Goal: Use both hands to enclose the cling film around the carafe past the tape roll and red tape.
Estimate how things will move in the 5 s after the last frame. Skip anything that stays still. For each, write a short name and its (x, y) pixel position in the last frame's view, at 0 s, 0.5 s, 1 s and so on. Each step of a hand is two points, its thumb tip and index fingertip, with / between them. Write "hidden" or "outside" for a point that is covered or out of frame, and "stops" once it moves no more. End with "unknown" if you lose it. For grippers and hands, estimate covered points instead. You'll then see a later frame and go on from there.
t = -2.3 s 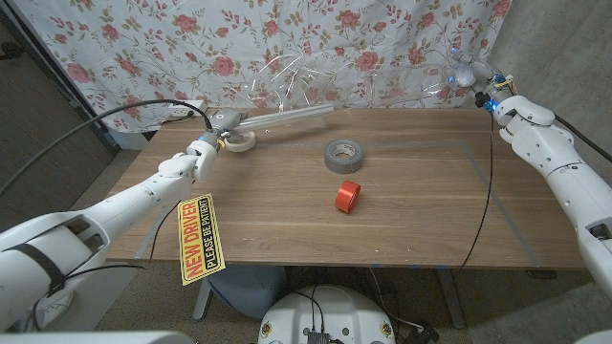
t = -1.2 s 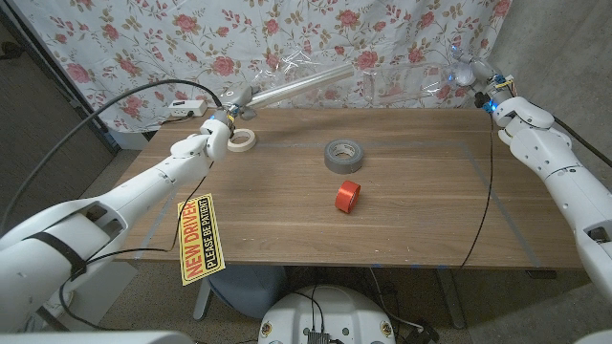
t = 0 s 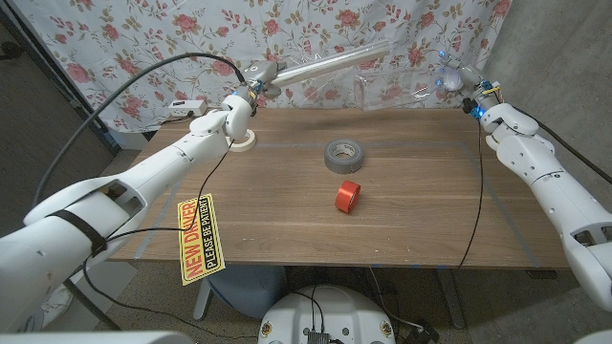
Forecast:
cling film roll: (328, 65) (341, 58) (355, 51) (367, 49) (377, 47) (380, 45) (386, 44) (396, 46) (404, 50) (409, 54) (414, 56)
clear plastic carafe: (394, 88) (390, 91) (387, 94) (384, 94) (380, 93) (376, 93) (372, 93) (368, 93) (367, 93) (369, 93) (374, 92)
left hand: (279, 92)/(285, 65) (290, 85)/(297, 58) (301, 79)/(308, 50) (310, 77)/(318, 47) (317, 75)/(325, 45) (319, 74)/(328, 44) (323, 73)/(332, 42) (329, 75)/(339, 43) (335, 78)/(346, 46) (339, 81)/(350, 49) (342, 83)/(353, 51)
right hand: (437, 84)/(441, 54) (434, 86)/(437, 57) (430, 88)/(433, 59) (426, 89)/(430, 61) (423, 91)/(426, 63) (418, 93)/(422, 65) (414, 95)/(418, 67) (410, 96)/(414, 68) (407, 96)/(411, 68) (407, 95)/(411, 68) (409, 95)/(417, 68)

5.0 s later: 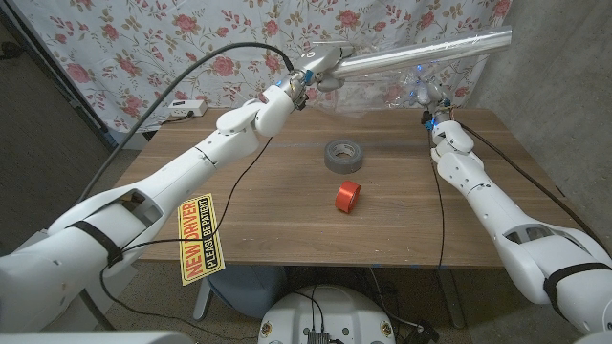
cling film roll: (414, 56) (417, 60) (417, 70) (414, 84) (410, 102) (405, 113) (400, 122) (394, 127) (391, 128) (384, 131) (374, 136)
clear plastic carafe: (374, 92) (380, 86) (385, 78) (388, 69) (391, 65) (397, 62) (402, 60) stops
left hand: (342, 83)/(353, 51) (345, 88)/(356, 55) (345, 96)/(357, 64) (343, 106)/(357, 75) (340, 119)/(354, 91) (337, 128)/(350, 100) (333, 135)/(347, 108) (329, 137)/(344, 111) (325, 136)/(341, 111) (319, 134)/(337, 110) (312, 131)/(330, 109)
right hand: (409, 95)/(417, 68) (415, 92)/(423, 70) (420, 87)/(432, 66) (425, 84)/(440, 58) (430, 80)/(447, 55) (436, 76)/(456, 52) (441, 73)/(463, 50) (443, 75)/(466, 52) (439, 80)/(462, 57) stops

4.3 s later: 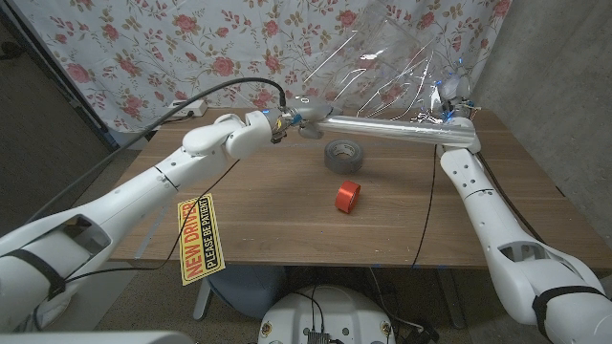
cling film roll: (388, 129) (378, 134) (371, 139) (364, 148) (358, 151) (352, 151) (349, 150) (348, 148) (346, 143) (344, 137) (343, 129)
clear plastic carafe: (403, 62) (404, 63) (405, 64) (407, 64) (404, 63) (400, 61) (395, 59) (390, 55) (390, 52) stops
left hand: (322, 135)/(339, 111) (315, 132)/(333, 110) (310, 129)/(328, 109) (307, 129)/(329, 111) (305, 124)/(329, 110) (306, 119)/(330, 110) (308, 114)/(332, 109) (312, 112)/(335, 106) (309, 108)/(332, 102) (305, 105)/(328, 98) (302, 102)/(323, 93)
right hand: (437, 83)/(459, 60) (439, 84)/(460, 60) (440, 85)/(461, 61) (442, 86)/(462, 62) (440, 84)/(460, 60) (434, 85)/(454, 61) (428, 85)/(448, 61) (423, 83)/(442, 59) (422, 81)/(441, 56) (421, 78)/(440, 53) (419, 78)/(437, 53)

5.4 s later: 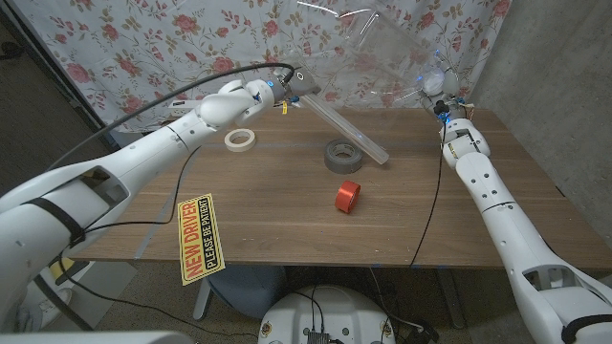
cling film roll: (340, 123) (338, 117) (335, 111) (331, 102) (332, 92) (335, 85) (339, 78) (343, 70) (346, 63) (351, 56) (350, 56)
clear plastic carafe: (387, 50) (387, 54) (386, 60) (384, 65) (380, 72) (375, 79) (369, 85) (366, 90) (363, 94) (361, 99) (361, 106)
left hand: (299, 100)/(320, 90) (297, 97)/(316, 86) (294, 92)/(312, 80) (291, 87)/(308, 72) (289, 81)/(305, 65) (288, 77)/(302, 59) (287, 74)/(299, 54) (288, 74)/(299, 50) (290, 74)/(299, 47) stops
right hand: (419, 79)/(436, 54) (418, 82)/(433, 56) (417, 85)/(430, 59) (416, 88)/(427, 60) (412, 91)/(422, 63) (409, 96)/(417, 67) (405, 100)/(411, 72) (403, 103)/(407, 76) (402, 107)/(403, 80) (402, 111)/(403, 83) (404, 114)/(402, 88)

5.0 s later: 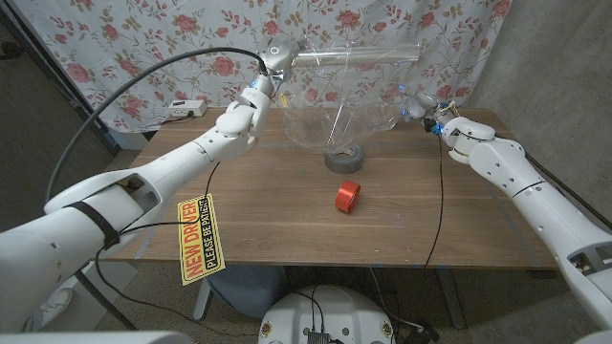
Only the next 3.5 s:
cling film roll: (350, 56) (344, 57) stops
clear plastic carafe: (361, 106) (361, 116) (362, 122) (364, 121) stops
left hand: (288, 75)/(298, 45) (282, 79)/(292, 48) (277, 83)/(287, 50) stops

